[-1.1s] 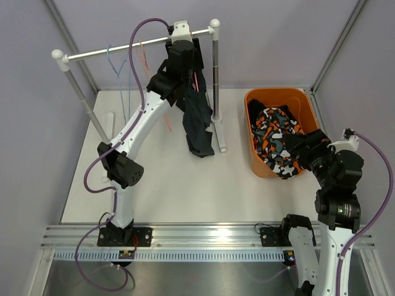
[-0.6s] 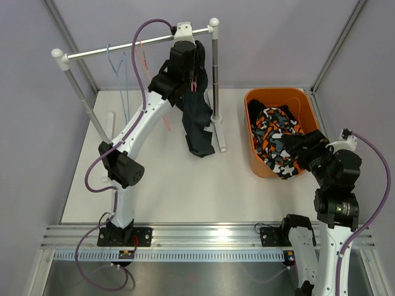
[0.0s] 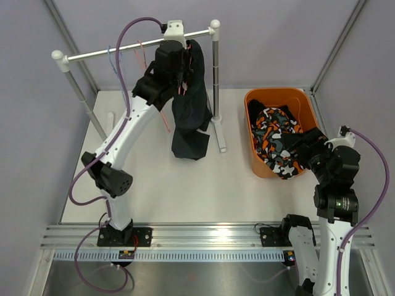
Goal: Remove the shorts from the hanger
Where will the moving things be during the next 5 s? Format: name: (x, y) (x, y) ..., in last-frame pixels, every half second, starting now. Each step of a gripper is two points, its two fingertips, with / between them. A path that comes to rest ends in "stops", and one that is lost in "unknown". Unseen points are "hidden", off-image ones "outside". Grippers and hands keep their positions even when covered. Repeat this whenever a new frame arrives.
dark shorts: (191, 105) (178, 129) (172, 163) (169, 180) (169, 182) (169, 181) (168, 180) (170, 181) (168, 193) (188, 187) (284, 106)
pink wire hanger: (184, 71) (180, 90) (184, 124) (184, 145) (184, 148) (183, 148) (184, 144) (178, 143) (173, 125) (170, 103) (161, 117)
robot's left gripper: (183, 57)/(184, 57) (181, 71)/(181, 71) (184, 113)/(185, 113) (191, 136)/(191, 136) (190, 136)/(190, 136) (189, 136)/(190, 136) (184, 137)/(185, 137) (176, 142)/(177, 143) (172, 118)/(172, 119) (165, 91)/(166, 91) (157, 107)/(158, 107)
robot's right gripper: (284, 134)/(297, 146) (280, 131)/(294, 142) (239, 131)/(256, 135) (203, 137)/(221, 137) (205, 136)/(220, 137) (209, 138)/(214, 138) (221, 134)/(221, 134) (230, 125)/(230, 125) (206, 149)/(206, 149) (208, 140)/(208, 140) (340, 35)/(340, 35)

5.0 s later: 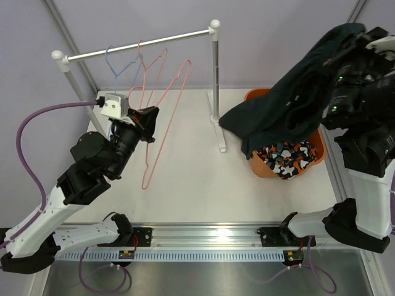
dark shorts: (293, 99) (290, 113) (278, 124) (275, 128) (276, 128) stops
pink wire hanger: (160, 118) (164, 126) (167, 129) (171, 126) (170, 102) (172, 91) (176, 82) (176, 76) (179, 74) (180, 78) (177, 78)
robot's left gripper: (157, 108)/(157, 108) (162, 115)/(163, 115) (169, 120)/(170, 120) (173, 108)/(173, 108) (174, 81)/(175, 81) (176, 69)/(176, 69) (178, 62)/(178, 62) (177, 55)/(178, 55) (180, 54)/(181, 54) (179, 62)/(184, 62) (169, 57)/(180, 58)
robot's right gripper: (349, 34)/(349, 34) (307, 53)/(307, 53) (303, 103)/(303, 103) (267, 136)/(269, 139) (272, 117)/(285, 131) (280, 121)/(295, 133) (279, 127)/(295, 137) (278, 129)/(294, 138) (277, 129)/(293, 138) (277, 131)/(293, 140) (277, 134)/(293, 143)

